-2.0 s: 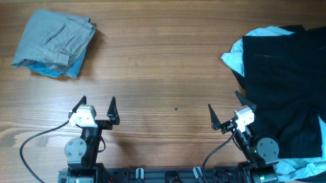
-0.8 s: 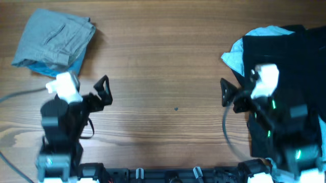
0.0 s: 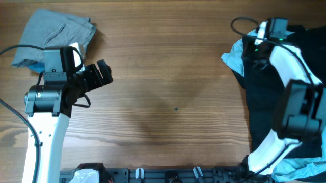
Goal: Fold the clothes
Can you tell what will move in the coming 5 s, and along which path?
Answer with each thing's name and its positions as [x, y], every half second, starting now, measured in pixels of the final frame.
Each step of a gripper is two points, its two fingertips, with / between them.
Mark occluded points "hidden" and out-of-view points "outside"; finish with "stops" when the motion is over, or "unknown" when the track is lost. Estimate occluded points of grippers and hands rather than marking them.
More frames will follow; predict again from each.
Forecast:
black shorts: [288, 93] [288, 93] [288, 93] [288, 93] [288, 93] [288, 93] [272, 91] [232, 86] [225, 87] [215, 89] [186, 95]
light blue shirt: [292, 100] [292, 100] [292, 100] [292, 100] [292, 100] [292, 100] [292, 99] [291, 98] [290, 98] [287, 97] [275, 95]
black garment: [295, 100] [295, 100] [295, 100] [295, 100] [295, 100] [295, 100] [295, 100] [295, 100] [295, 100] [294, 99] [288, 97]
robot's left gripper: [84, 78]/[109, 69] [84, 78]/[109, 69] [84, 78]/[109, 69] [84, 78]/[109, 69] [84, 78]/[109, 69] [84, 78]/[109, 69] [84, 77]/[109, 68] [70, 72]/[98, 63] [132, 72]/[152, 74] [117, 81]/[118, 81] [131, 51]/[133, 52]
robot's right gripper: [246, 50]/[258, 53] [244, 53]/[253, 54] [246, 49]/[259, 52] [248, 49]/[254, 50] [256, 36]/[264, 39] [245, 43]/[252, 45] [259, 34]/[259, 34] [132, 73]/[146, 62] [229, 57]/[250, 63] [230, 60]/[249, 66] [233, 61]/[242, 63]

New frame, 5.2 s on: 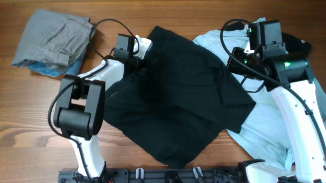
black shorts: [174, 97] [150, 95] [150, 95] [150, 95] [150, 94] [152, 94] [155, 93] [159, 93] [158, 93] [139, 85] [161, 81]
light blue shirt: [270, 95] [261, 90] [268, 91] [286, 96] stops
black garment: [285, 97] [280, 94] [281, 94] [291, 101] stops
robot's left gripper: [149, 61]/[149, 61] [100, 64]/[100, 64] [95, 64]/[106, 62] [102, 60]/[115, 58] [105, 58]/[111, 58] [105, 58]/[112, 58] [105, 59]/[114, 59] [115, 64]/[122, 64] [137, 63]/[137, 63] [99, 58]/[100, 58] [99, 55]/[109, 52]
robot's right gripper: [230, 61]/[238, 64] [225, 49]/[232, 52] [242, 50]/[242, 50] [312, 34]/[321, 42] [194, 78]/[203, 77] [227, 56]/[227, 56] [225, 88]/[236, 91] [237, 101]/[238, 101] [226, 75]/[239, 80] [208, 85]/[218, 86] [224, 79]/[225, 79]

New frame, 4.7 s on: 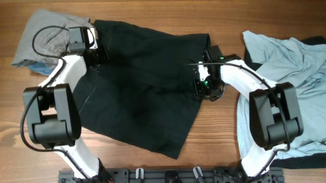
black shorts: [139, 85] [175, 78] [175, 78] [175, 78] [172, 70] [169, 74] [159, 70] [154, 69] [159, 70] [162, 76] [165, 83]
robot's left gripper: [103, 55]/[108, 54] [101, 63]/[112, 60] [100, 114]/[111, 107] [113, 121]/[113, 121] [102, 112]/[102, 112] [87, 97]/[87, 97] [90, 68]/[90, 68] [81, 63]/[88, 58] [88, 84]/[110, 74] [95, 83]/[118, 75] [94, 82]/[118, 74]
robot's right gripper: [195, 96]/[203, 96] [239, 74]/[247, 77] [231, 95]/[242, 101] [226, 121]/[236, 131] [236, 116]/[236, 116] [247, 76]/[248, 76] [220, 39]/[222, 40] [208, 60]/[211, 62] [235, 91]/[240, 94] [212, 80]/[215, 80] [222, 53]/[234, 57]

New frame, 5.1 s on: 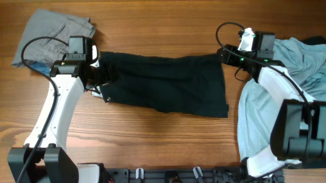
black shorts: [165, 83] [175, 72] [174, 74] [171, 75] [156, 81] [163, 87] [164, 85] [169, 80] [173, 81] [177, 82] [172, 76]
robot's left gripper: [94, 82]/[118, 75] [94, 81]/[118, 74] [100, 78]/[121, 73] [123, 76]/[123, 76] [144, 58]/[144, 58] [164, 77]/[186, 79] [138, 75]/[149, 75] [138, 86]/[153, 84] [140, 81]/[147, 80] [153, 95]/[153, 95] [127, 49]/[127, 49]
robot's right gripper: [219, 49]/[230, 52] [233, 38]/[233, 38] [220, 82]/[222, 83] [221, 86]/[221, 87] [230, 73]/[231, 74] [221, 75]/[226, 76] [190, 85]/[197, 84] [204, 71]/[221, 70] [196, 106]/[196, 106] [202, 83]/[203, 83] [200, 74]/[202, 74]

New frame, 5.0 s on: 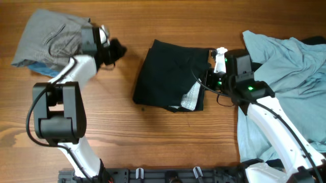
black shorts: [172, 76] [172, 76] [172, 74] [172, 71] [174, 71] [108, 24] [60, 31] [50, 37] [50, 40] stops
robot's left gripper: [127, 49]/[127, 49] [145, 101]/[146, 101] [132, 60]/[134, 58] [139, 89]/[153, 78] [160, 77]/[161, 77] [114, 18]/[114, 17] [43, 53]/[51, 36] [33, 30]/[33, 30] [44, 28]/[68, 21] [53, 38]/[87, 38] [53, 39]/[86, 38]
robot's right gripper: [200, 74]/[202, 74] [202, 67]/[208, 67] [199, 74]/[202, 74] [200, 78]/[201, 78] [200, 81]/[202, 81] [205, 72]/[222, 73] [203, 73]/[219, 75] [203, 73]/[218, 74] [218, 65]/[235, 60] [220, 79]/[247, 74] [235, 102]/[266, 96]

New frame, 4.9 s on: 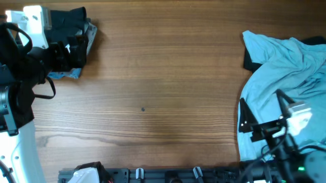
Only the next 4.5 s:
robot's left gripper: [53, 39]/[87, 38] [53, 39]/[86, 38] [53, 39]/[86, 38] [53, 39]/[86, 38] [56, 40]/[90, 41] [66, 65]/[100, 69] [86, 93]/[114, 98] [88, 95]/[115, 99] stops
robot's right gripper: [239, 101]/[274, 93] [227, 95]/[253, 91] stops

